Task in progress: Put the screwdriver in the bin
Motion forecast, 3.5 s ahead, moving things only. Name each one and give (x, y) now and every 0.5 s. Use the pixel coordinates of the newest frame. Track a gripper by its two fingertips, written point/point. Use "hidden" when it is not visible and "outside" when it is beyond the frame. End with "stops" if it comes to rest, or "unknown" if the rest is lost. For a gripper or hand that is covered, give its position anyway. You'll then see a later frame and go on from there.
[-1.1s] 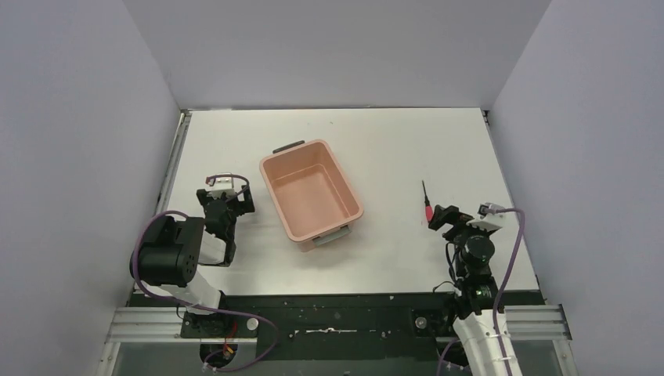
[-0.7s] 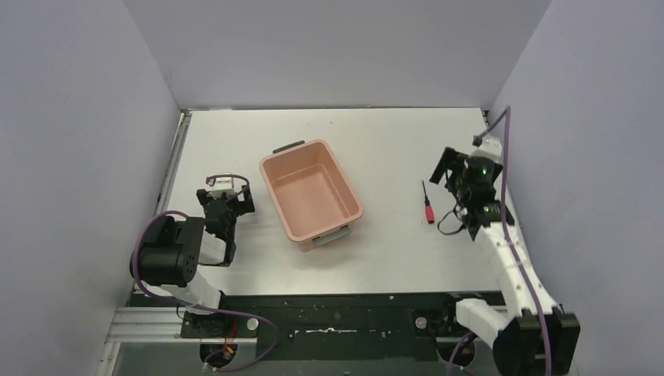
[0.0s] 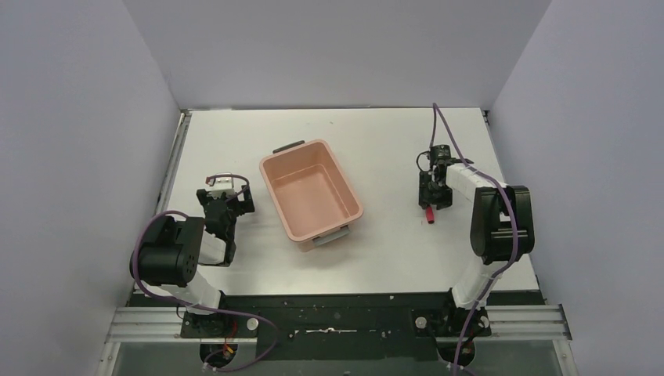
red-handled screwdriver: (427, 205) (428, 182) (382, 153) (303, 179) (313, 213) stops
right gripper: (422, 206)/(440, 207) (425, 183)/(433, 183) (378, 157)/(388, 157) (302, 187)/(311, 185) (308, 219)/(323, 214) (323, 200)/(359, 194) (376, 160)/(428, 160) (402, 181)/(455, 184)

